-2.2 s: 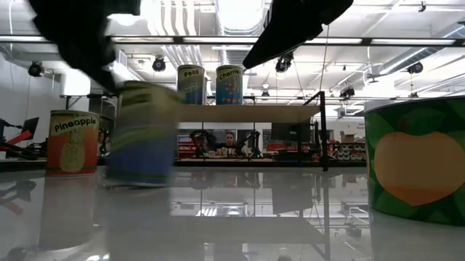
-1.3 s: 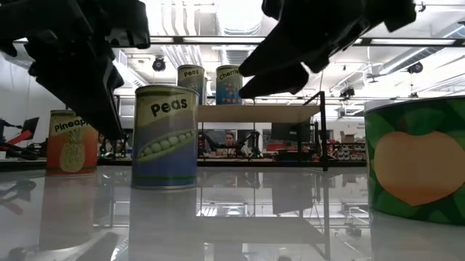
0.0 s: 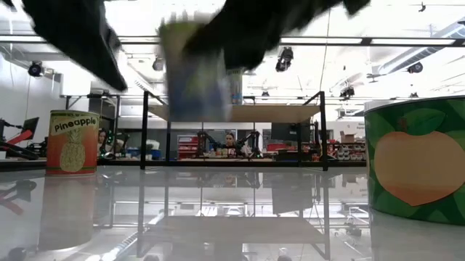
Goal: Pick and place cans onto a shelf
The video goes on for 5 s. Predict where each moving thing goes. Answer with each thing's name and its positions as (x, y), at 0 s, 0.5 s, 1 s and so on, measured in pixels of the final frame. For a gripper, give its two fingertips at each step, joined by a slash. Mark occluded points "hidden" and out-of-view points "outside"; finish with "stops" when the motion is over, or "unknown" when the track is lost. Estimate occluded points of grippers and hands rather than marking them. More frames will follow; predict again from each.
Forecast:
blue peas can: (195, 71) (279, 20) (255, 74) (252, 85) (253, 91) (254, 91) (254, 91) (252, 91) (241, 91) (235, 91) (230, 91)
robot's left gripper: (124, 92)/(123, 90) outside outside outside outside outside outside outside stops
robot's right gripper: (192, 46)/(195, 65) (271, 9)/(279, 22) (249, 63)/(257, 71) (245, 77)/(254, 82) (248, 86)/(256, 90) (251, 79)/(261, 85) (273, 63)/(281, 69) (271, 91)/(271, 91) (251, 91)/(251, 91) (252, 90)/(252, 90) (244, 87)/(244, 87)

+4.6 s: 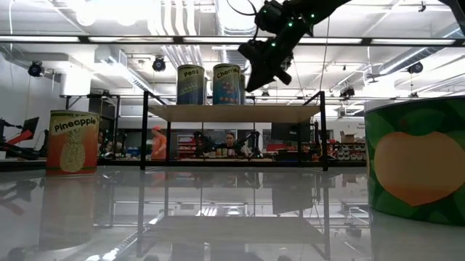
orange pineapple can: (73, 143) (73, 143) (73, 143) (73, 143) (73, 143) (73, 143) (73, 143) (75, 143) (78, 143) (80, 143) (108, 118)
robot's left gripper: outside outside outside outside outside (60, 89)/(60, 89) (74, 91)/(76, 90) (75, 103)/(89, 99) (69, 121)/(86, 120) (74, 123)/(90, 122) (90, 113)/(104, 107)
robot's right gripper: (247, 89)/(247, 89) (248, 84)/(248, 84) (242, 80)/(242, 80) (243, 72)/(243, 72) (268, 42)/(268, 42) (280, 19)/(280, 20) (278, 16)/(278, 16) (287, 22)/(287, 22) (291, 24)/(291, 24) (292, 28)/(292, 28) (302, 37)/(302, 37)

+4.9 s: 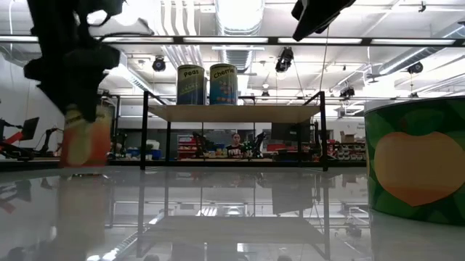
orange pineapple can: (86, 136) (192, 48) (245, 31) (264, 62) (269, 72) (270, 78) (270, 82) (271, 82) (272, 82) (269, 83) (267, 85)
robot's left gripper: (76, 125)/(90, 124) (184, 22)/outside (245, 10)/outside (258, 53)/(270, 48) (259, 72)/(271, 71) (259, 73)/(272, 71) (260, 73)/(273, 71) (261, 73)/(274, 70) (261, 74)/(274, 70) (258, 77)/(271, 73) (257, 77)/(272, 72)
robot's right gripper: (297, 35)/(297, 35) outside outside outside outside outside stops

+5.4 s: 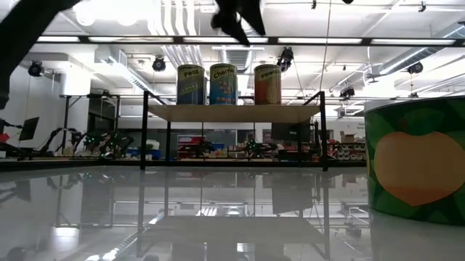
orange pineapple can: (267, 85) (267, 85) (267, 85) (266, 86) (262, 90) (257, 94) (256, 94) (255, 94) (251, 94) (246, 94) (243, 94)
robot's left gripper: (252, 47)/(265, 38) outside outside outside outside outside outside stops
robot's right gripper: outside (303, 11)/(303, 11) (270, 52)/(270, 52) (261, 68)/(261, 68) (252, 78)/(252, 78) (254, 82)/(254, 82) (245, 80)/(245, 80) (268, 79)/(268, 79) (263, 89)/(263, 89) (263, 92)/(263, 92) (252, 87)/(252, 87)

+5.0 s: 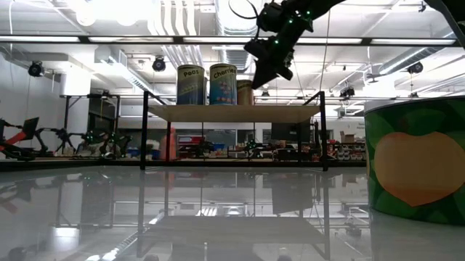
orange pineapple can: (243, 94) (241, 94) (235, 95) (232, 95) hidden hidden hidden hidden hidden hidden hidden
robot's right gripper: (252, 87)/(252, 87) (258, 89)/(258, 89) (247, 96)/(247, 96) (245, 93)/(245, 93) (244, 91)/(244, 91) (239, 93)/(239, 93) (237, 90)/(237, 90) (226, 63)/(226, 63) (233, 66)/(233, 66) (246, 73)/(246, 73) (242, 72)/(242, 72)

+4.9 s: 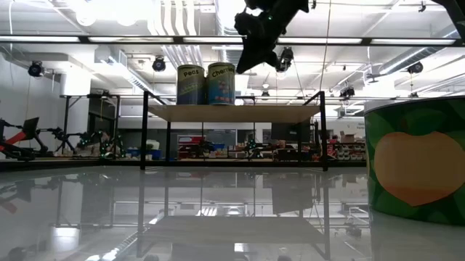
robot's left gripper: outside outside outside outside outside (218, 74)/(218, 74) (219, 79)/(220, 80) (217, 80)/(218, 80) outside outside outside
robot's right gripper: (238, 72)/(238, 72) (235, 81)/(235, 81) (243, 78)/(243, 78) (267, 70)/(267, 70) (276, 77)/(276, 77) (285, 54)/(285, 54) (298, 41)/(298, 41) (297, 42)/(297, 42) (300, 45)/(300, 45) (338, 67)/(338, 67) (396, 100)/(397, 102)

